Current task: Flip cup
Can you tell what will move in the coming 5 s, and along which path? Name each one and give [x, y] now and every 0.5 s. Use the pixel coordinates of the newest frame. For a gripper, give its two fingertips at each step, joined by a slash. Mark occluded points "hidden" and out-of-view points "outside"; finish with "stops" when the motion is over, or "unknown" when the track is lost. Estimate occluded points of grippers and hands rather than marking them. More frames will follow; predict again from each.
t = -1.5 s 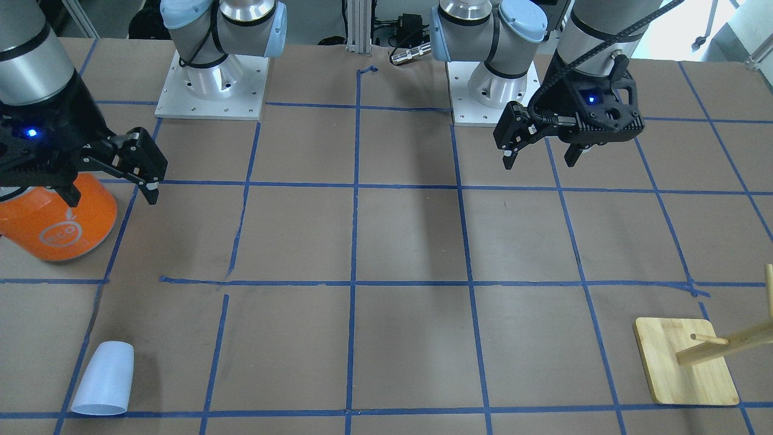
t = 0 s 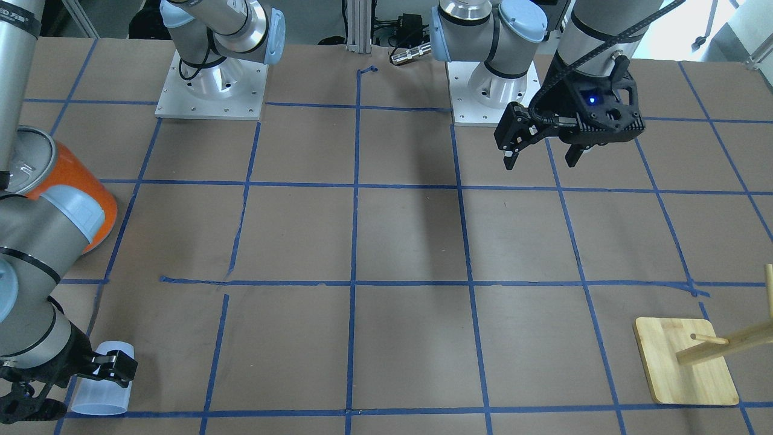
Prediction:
pale blue cup: [105, 379] [105, 379] [105, 379] [105, 379] [105, 379] [130, 372] [203, 354] [284, 322] [369, 285] [389, 277] [390, 278]
robot's left gripper: [565, 166]/[509, 167] [567, 166]/[511, 167] [572, 166]/[516, 169] [573, 165]/[517, 169] [574, 166]/[519, 170] [576, 169]/[520, 173] [589, 173]/[534, 178] [615, 174]/[562, 180] stops
robot's right gripper: [126, 381]/[70, 381] [133, 390]/[78, 391] [135, 392]/[82, 395] [134, 396]/[80, 401] [133, 398]/[81, 404] [136, 392]/[88, 399] [216, 358]/[166, 377] [353, 309]/[317, 338] [411, 271]/[396, 305] [415, 259]/[415, 293] [405, 265]/[410, 299]

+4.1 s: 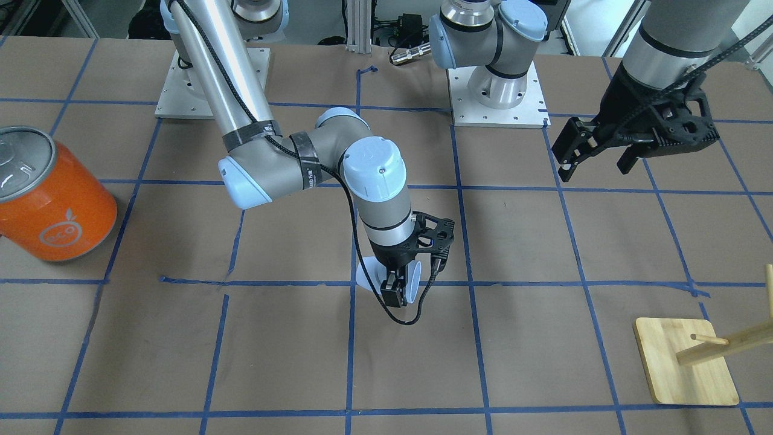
robot's left gripper: [617, 174]/[564, 180] [616, 174]/[563, 180] [615, 176]/[563, 182] [615, 176]/[562, 182] [614, 176]/[562, 182] [614, 176]/[562, 182] [613, 176]/[561, 182] [607, 181]/[556, 186] [560, 214]/[515, 214] [495, 259]/[454, 256] [445, 281]/[406, 276]
robot's right gripper: [412, 266]/[402, 300] [417, 257]/[419, 292] [402, 266]/[406, 301] [397, 265]/[401, 299] [399, 265]/[401, 299] [398, 264]/[400, 301] [399, 261]/[400, 301] [396, 246]/[389, 288] [363, 211]/[337, 252] [299, 164]/[250, 196] [258, 154]/[193, 166]

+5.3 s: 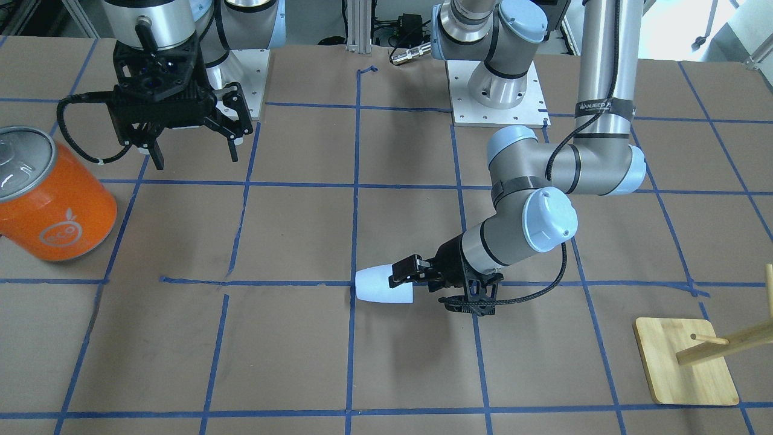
pale blue cup: [384, 284] [386, 285] [387, 286] [395, 292] [425, 305] [478, 323] [531, 341] [556, 344] [560, 342] stops
robot's left gripper: [425, 291]/[389, 286] [408, 288]/[374, 283] [392, 288]/[375, 287] [392, 300]/[387, 300] [423, 314]/[421, 314] [497, 341]/[494, 341] [531, 352]/[528, 352] [549, 355]/[546, 355] [549, 352]/[541, 352] [572, 330]/[530, 331] [605, 234]/[547, 235]
robot's right gripper: [235, 158]/[167, 166] [225, 156]/[158, 162] [208, 155]/[140, 158] [195, 156]/[126, 158] stops

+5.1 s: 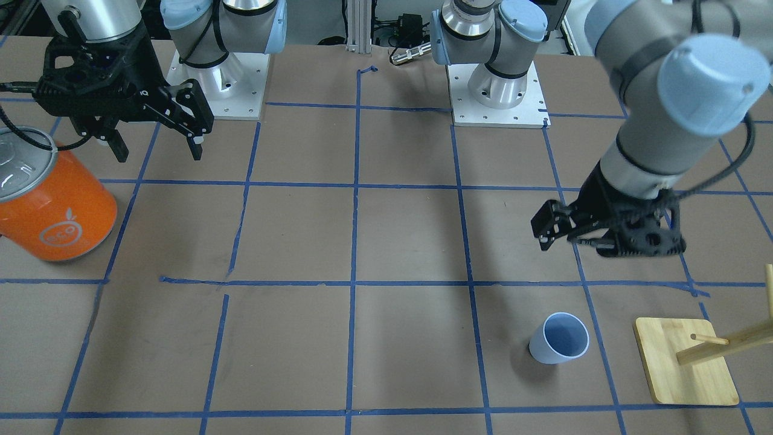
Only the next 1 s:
robot's left gripper: [609, 219]/[550, 219] [617, 173]/[557, 174] [596, 165]/[538, 163]

